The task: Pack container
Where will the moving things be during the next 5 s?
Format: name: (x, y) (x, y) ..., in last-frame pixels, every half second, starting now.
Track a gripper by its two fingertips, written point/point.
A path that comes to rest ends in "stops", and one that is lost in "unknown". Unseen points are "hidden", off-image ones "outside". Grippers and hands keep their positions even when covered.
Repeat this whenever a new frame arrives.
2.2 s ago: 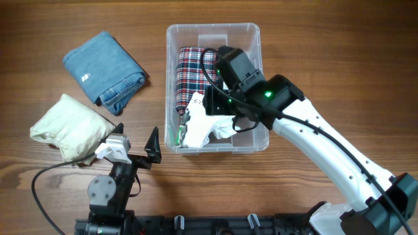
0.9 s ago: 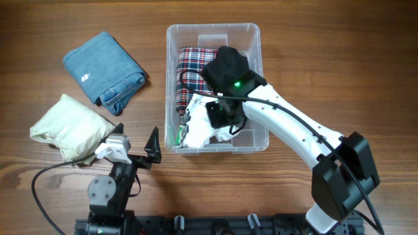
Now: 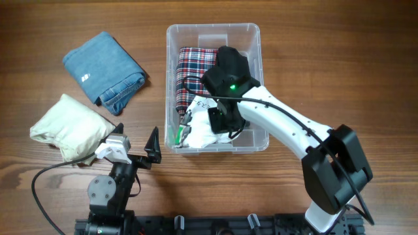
robot's right gripper: (222, 127)/(223, 127) (205, 128)/(209, 127) (205, 140)/(208, 139) (201, 138)/(205, 137) (197, 135)/(202, 134) (201, 139)/(205, 138) (203, 123)/(210, 121) (196, 95)/(221, 83) (201, 94)/(214, 85) (203, 98)/(210, 94) (204, 104)/(211, 100)

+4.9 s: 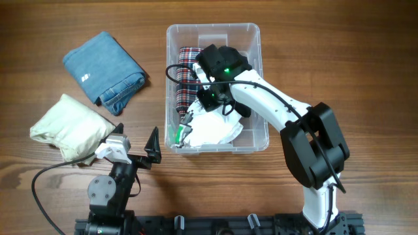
robot's left gripper: (125, 124)/(157, 127) (125, 124)/(157, 127) (125, 124)/(157, 127) (125, 124)/(157, 127) (125, 124)/(157, 127) (125, 124)/(157, 127) (125, 124)/(157, 127) (124, 123)/(157, 127) (127, 117)/(161, 127) (101, 103)/(141, 102) (45, 137)/(76, 107)
robot's right gripper: (205, 104)/(211, 101) (194, 83)/(217, 73) (275, 50)/(313, 59) (340, 71)/(371, 94) (340, 71)/(370, 94) (343, 58)/(372, 82) stops

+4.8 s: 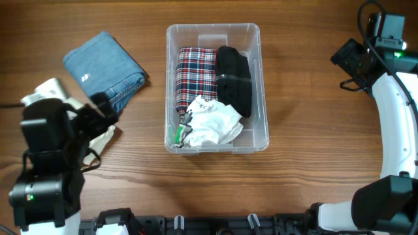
folded cream cloth: (72, 128) (72, 128) (72, 128) (72, 128) (73, 128) (74, 128) (74, 128) (76, 126) (75, 117) (71, 96) (67, 76)
robot's left gripper: (70, 115)/(106, 95) (24, 160)/(46, 123) (37, 157)/(51, 124) (42, 152)/(56, 123) (60, 154)/(73, 127) (63, 149)/(76, 124) (63, 143)/(75, 120) (66, 136)/(71, 126) (68, 125)/(70, 121) (49, 110)/(50, 106) (60, 85)/(62, 83)

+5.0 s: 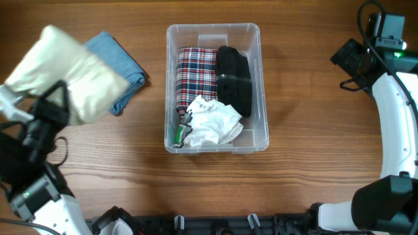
folded cream cloth: (67, 76) (123, 71) (179, 67) (220, 67) (229, 75) stops
robot's left gripper: (60, 85)/(62, 83) (167, 70)/(170, 69) (203, 69)/(208, 68) (215, 73)/(219, 72) (216, 79)/(225, 78) (218, 57)/(231, 58) (175, 39)/(181, 37) (185, 57)/(185, 57) (206, 56)/(214, 60) (234, 52)/(234, 52) (219, 61)/(219, 61)

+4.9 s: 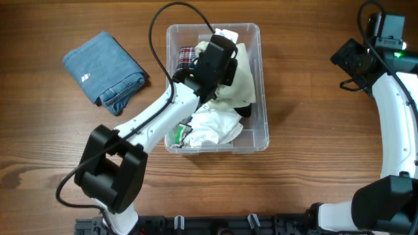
white printed shirt: (208, 123) (208, 123) (208, 123) (208, 123) (210, 123) (214, 123) (222, 116) stops
folded cream cloth: (230, 73) (230, 72) (231, 73) (231, 74) (232, 74) (233, 74) (239, 68) stops
clear plastic bin: (216, 89) (216, 89) (216, 89) (216, 89) (217, 88) (219, 88) (227, 82) stops
folded plaid cloth: (197, 80) (197, 80) (197, 80) (197, 80) (197, 80) (200, 80) (205, 75) stops
rolled black garment: (234, 81) (234, 81) (234, 81) (234, 81) (235, 80) (237, 79) (242, 72) stops
robot's left gripper: (224, 60)/(224, 60) (231, 61)/(231, 61) (245, 70)/(245, 70) (247, 73)/(247, 74) (208, 79)/(208, 79) (213, 97)/(213, 97) (216, 78)/(216, 78) (225, 50)/(225, 50) (225, 54)/(225, 54) (239, 61)/(239, 61) (247, 70)/(247, 70)

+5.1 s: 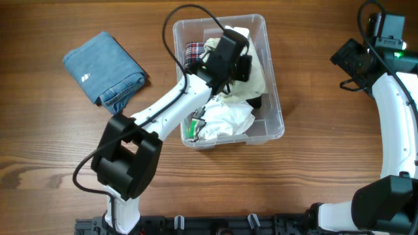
robot's left gripper: (243, 60)/(243, 60) (223, 50)/(223, 50) (231, 45)/(232, 45) (233, 81)/(233, 81) (212, 54)/(232, 55) (109, 60)/(141, 45) (65, 88)/(80, 61) (68, 98)/(78, 71) (77, 102)/(85, 78) (87, 88)/(95, 67) (95, 81)/(100, 71)

